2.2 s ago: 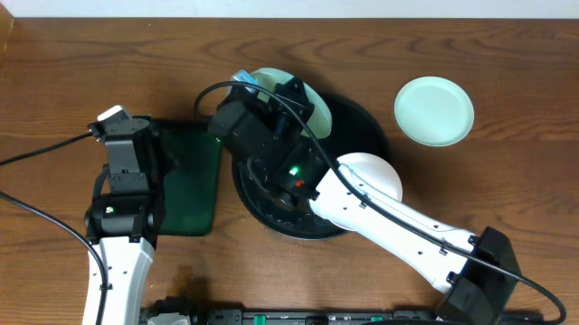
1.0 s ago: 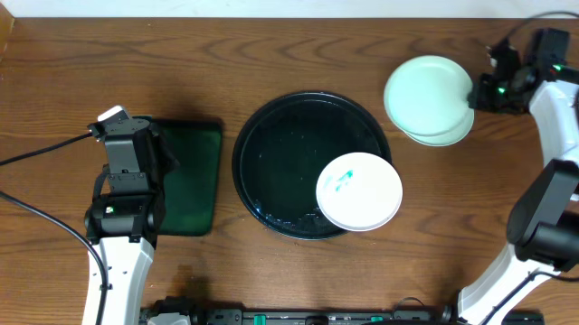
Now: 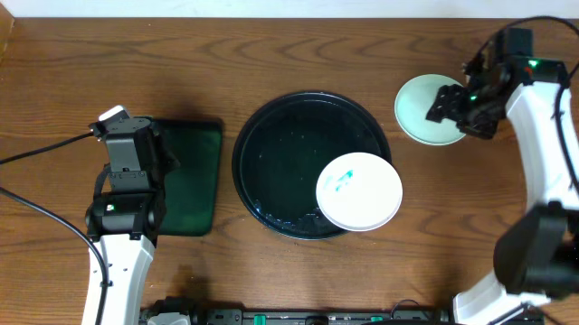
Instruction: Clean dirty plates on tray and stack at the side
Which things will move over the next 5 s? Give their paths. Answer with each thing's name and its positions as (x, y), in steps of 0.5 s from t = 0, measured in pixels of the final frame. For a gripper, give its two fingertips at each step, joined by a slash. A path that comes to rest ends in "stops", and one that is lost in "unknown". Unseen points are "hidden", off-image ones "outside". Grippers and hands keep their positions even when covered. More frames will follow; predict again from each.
white plate: (359, 191) (359, 191) (359, 191) (346, 184) (318, 168) (306, 164) stops
green sponge: hidden hidden hidden hidden hidden (177, 164) (182, 173) (214, 156) (262, 147) (290, 150) (284, 148)
robot's left gripper: (143, 142)/(145, 141) (143, 144)/(145, 143) (143, 144)/(145, 143) (143, 144)/(145, 143) (146, 145)/(148, 144) (163, 158)/(165, 157) (176, 169)/(177, 168) (177, 145)/(179, 144) (272, 140)/(273, 139) (299, 157)/(301, 157) (265, 147)/(266, 147)
robot's right gripper: (429, 116)/(460, 128) (388, 169)/(421, 177) (374, 200)/(400, 207) (380, 202)/(380, 202) (355, 159)/(355, 159) (341, 159)/(341, 159) stops

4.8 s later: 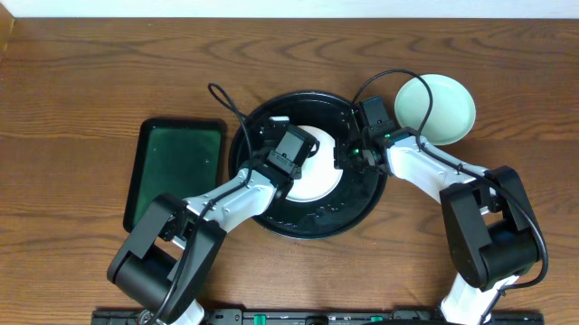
green sponge: (274, 144) (299, 153) (301, 152) (277, 140) (272, 140) (270, 147) (286, 149) (282, 150) (250, 146) (188, 153) (180, 172)
robot's left gripper: (274, 153)/(276, 153) (302, 135)/(304, 135) (304, 158)/(306, 158) (267, 144)/(269, 145) (284, 143)/(286, 143) (272, 149)/(274, 150) (279, 138)/(281, 138) (282, 150)/(284, 151) (249, 144)/(251, 144) (165, 141)/(167, 140) (173, 167)/(176, 165)
robot's right gripper: (339, 157)/(339, 157) (339, 158)/(339, 158) (339, 158)/(339, 158) (339, 158)/(339, 158) (339, 159)/(339, 159) (339, 159)/(339, 159) (339, 158)/(339, 158) (339, 159)/(339, 159) (339, 158)/(339, 158) (345, 129)/(345, 129) (337, 131)/(352, 127)

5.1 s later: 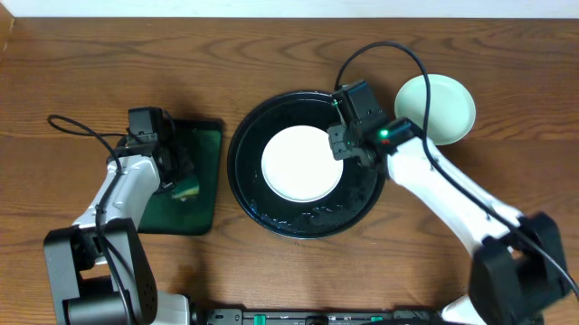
white plate: (302, 163) (302, 163) (303, 164) (303, 164) (304, 163) (304, 163) (303, 164) (301, 163) (317, 141) (333, 121) (333, 105)
robot's left gripper: (171, 170)/(181, 165) (153, 157)/(174, 145) (137, 147)/(169, 129) stops
robot's right gripper: (336, 138)/(353, 134) (327, 160)/(343, 157) (337, 157)/(337, 157) (343, 113)/(343, 113) (342, 136)/(353, 133) (341, 150)/(350, 150) (334, 156)/(346, 154) (329, 155)/(329, 155) (347, 109)/(347, 109) (362, 94)/(362, 94) (349, 83)/(349, 83)

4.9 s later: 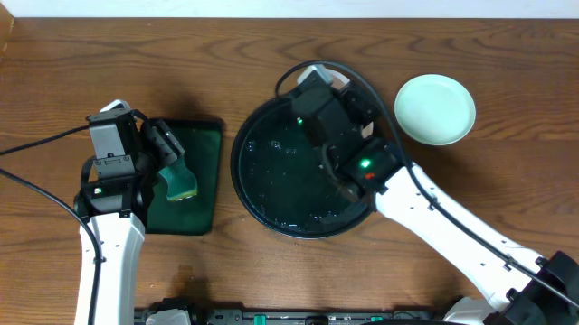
white plate: (337, 107) (320, 101) (326, 103) (361, 100) (425, 93) (432, 103) (435, 108) stops
robot's right gripper: (354, 85)/(354, 85) (338, 77)/(338, 77) (341, 77)/(341, 77) (371, 85)/(371, 85) (484, 101)/(484, 101) (468, 109)/(486, 122) (461, 120)/(499, 144) (434, 153)/(475, 174) (412, 152)/(455, 154) (402, 186)/(449, 169) (423, 184)/(474, 174)

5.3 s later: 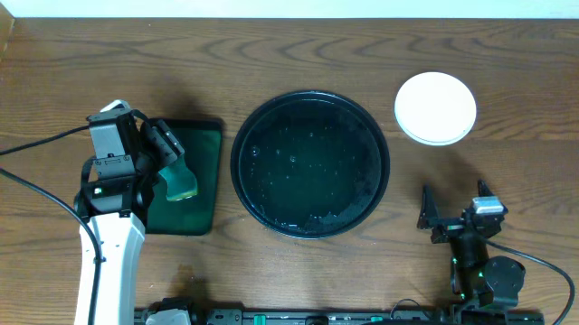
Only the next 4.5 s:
robot's left gripper: (137, 147)/(169, 129) (137, 147)/(169, 128) (137, 150)/(170, 131) (156, 179)/(193, 172) (163, 187)/(199, 185) (161, 184)/(199, 183) stops

